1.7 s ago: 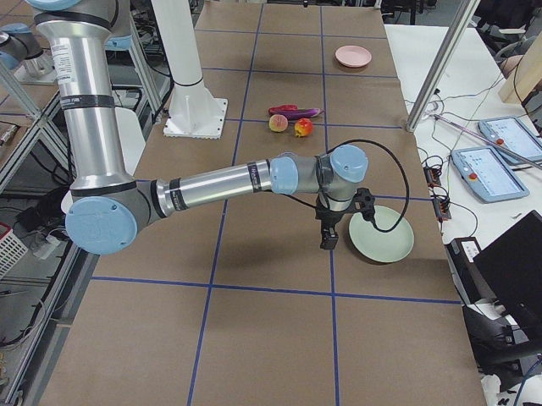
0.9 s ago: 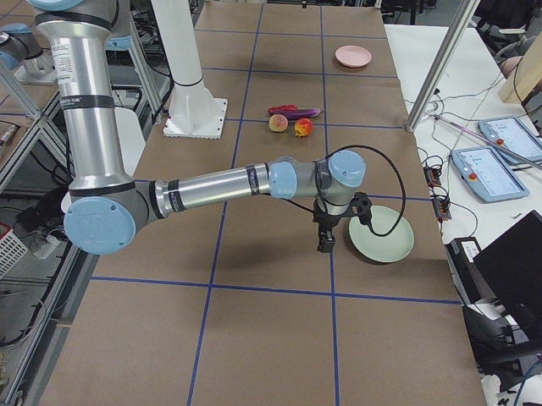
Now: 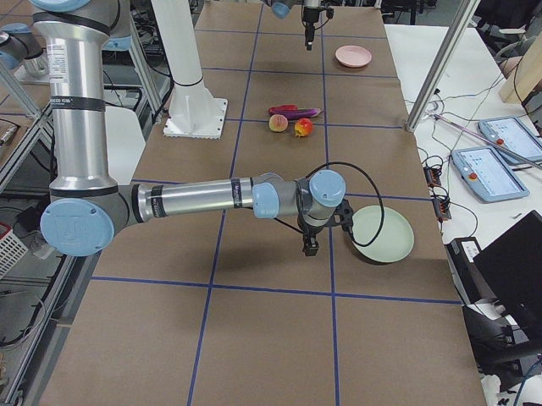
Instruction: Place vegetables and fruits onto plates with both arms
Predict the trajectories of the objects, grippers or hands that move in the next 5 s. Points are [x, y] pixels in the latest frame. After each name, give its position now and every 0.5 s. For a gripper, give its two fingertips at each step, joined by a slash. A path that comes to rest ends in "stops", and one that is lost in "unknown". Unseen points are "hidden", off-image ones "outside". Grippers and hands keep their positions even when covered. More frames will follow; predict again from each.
purple eggplant: [297, 113] [297, 113] [297, 113] [297, 113] [297, 113] [298, 110] [300, 91] [321, 74] [340, 60] [350, 47] [354, 50]
robot's left gripper: [306, 48]/[308, 52] [301, 86]/[302, 95] [302, 101]/[303, 113] [305, 107]/[306, 118] [304, 112]/[305, 120] [304, 113]/[304, 118] [308, 92]/[310, 96] [329, 72]/[331, 76] [352, 57]/[355, 61] [354, 44]/[357, 48] [356, 42]/[359, 46]
robot's right gripper: [302, 222]/[306, 249] [297, 221]/[303, 247] [294, 224]/[300, 250] [293, 226]/[298, 251] [292, 228]/[297, 254] [292, 230]/[297, 255] [292, 229]/[297, 255] [292, 228]/[298, 253] [293, 221]/[300, 246] [299, 211]/[306, 235] [302, 207]/[308, 231]

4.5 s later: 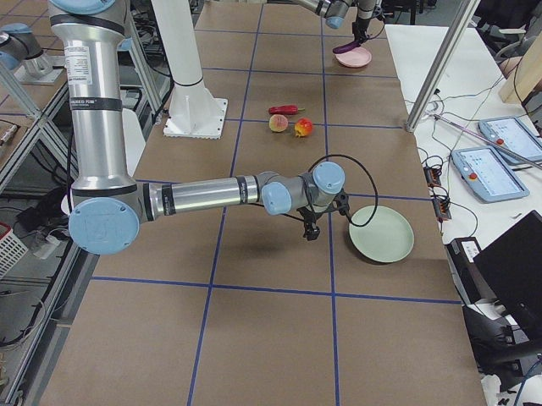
purple eggplant: [350, 47] [354, 49] [358, 52] stops
robot's left gripper: [354, 44]/[357, 48] [356, 42]/[359, 46] [359, 38]/[367, 46] [352, 49]/[360, 58] [333, 62]/[342, 70] [329, 65]/[338, 73] [328, 66]/[337, 73] stops
robot's right gripper: [299, 211]/[306, 235] [302, 208]/[308, 231] [305, 189]/[309, 212] [301, 152]/[301, 173] [298, 121]/[294, 140] [301, 115]/[296, 131] [305, 117]/[299, 133] stops

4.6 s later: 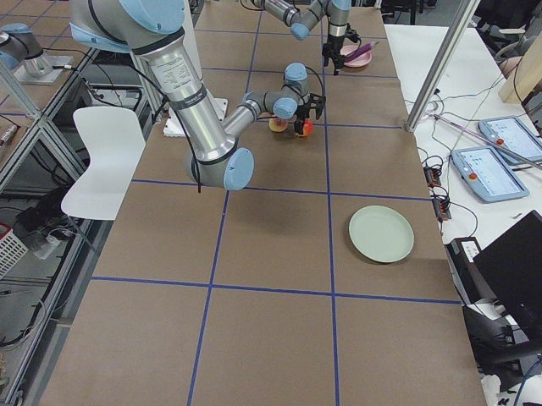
red chili pepper: hidden hidden hidden hidden [287, 108] [297, 98] [307, 89] [324, 70] [335, 58] [344, 50] [347, 50]
red pomegranate: [303, 128] [310, 128] [317, 128] [339, 146] [366, 174] [372, 195] [378, 217] [377, 232] stops
robot's left gripper: [326, 68]/[335, 76] [324, 69]/[333, 77] [311, 81]/[320, 90] [291, 98]/[298, 109] [281, 106]/[286, 116] [283, 110]/[285, 113] [303, 93]/[305, 96] [321, 74]/[323, 77] [334, 56]/[337, 59] [341, 48]/[345, 51] [346, 47]/[349, 50]
robot's right gripper: [307, 119]/[301, 134] [307, 121]/[302, 134] [312, 121]/[307, 134] [344, 135]/[338, 149] [371, 166]/[366, 181] [381, 189]/[376, 204] [384, 212]/[379, 226] [381, 217]/[376, 234] [381, 196]/[377, 215] [371, 170]/[366, 188] [366, 163]/[359, 181]

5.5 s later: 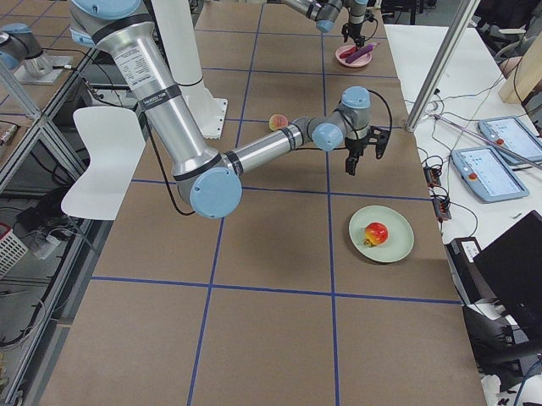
yellow-pink peach: [278, 123] [278, 123] [278, 123] [278, 123] [278, 123] [278, 123] [279, 122] [284, 122] [308, 134] [332, 146] [359, 177]
robot's left gripper: [345, 43]/[355, 52] [346, 39]/[357, 46] [343, 35]/[353, 42] [343, 35]/[353, 42] [343, 35]/[353, 42] [341, 35]/[352, 42] [342, 35]/[352, 42] [341, 35]/[352, 42] [341, 35]/[351, 42] [337, 38]/[347, 45] [331, 46]/[342, 53]
robot's right gripper: [358, 155]/[351, 173] [320, 130]/[311, 147] [285, 118]/[276, 132] [278, 111]/[267, 124] [281, 110]/[268, 122] [281, 116]/[269, 127] [282, 117]/[270, 128] [284, 115]/[274, 124] [296, 115]/[285, 125] [336, 139]/[327, 151] [378, 181]/[372, 193]

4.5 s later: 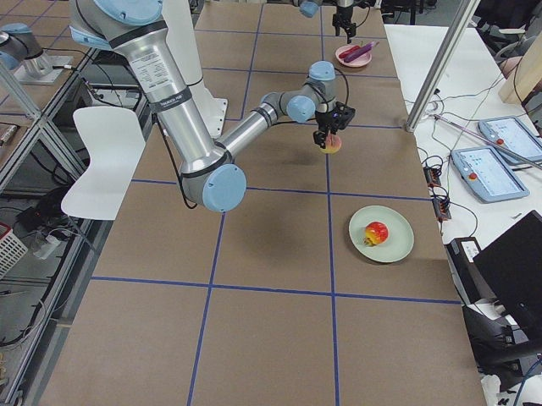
yellow-pink peach: [330, 144] [357, 175] [384, 206] [395, 224] stops
robot's left gripper: [337, 38]/[348, 45] [332, 45]/[342, 53] [329, 49]/[340, 56] [328, 50]/[339, 58] [328, 50]/[338, 58] [323, 40]/[328, 49] [314, 20]/[315, 29] [304, 0]/[304, 9] outside/[296, 7] outside/[298, 5] outside/[299, 3]
robot's right gripper: [332, 136]/[323, 147] [376, 178]/[369, 191] [393, 205]/[387, 218] [395, 206]/[388, 223] [398, 196]/[392, 213] [383, 189]/[381, 210] [353, 210]/[352, 236] [340, 234]/[340, 262] [329, 223]/[330, 250] [324, 210]/[325, 236] [325, 206]/[327, 231]

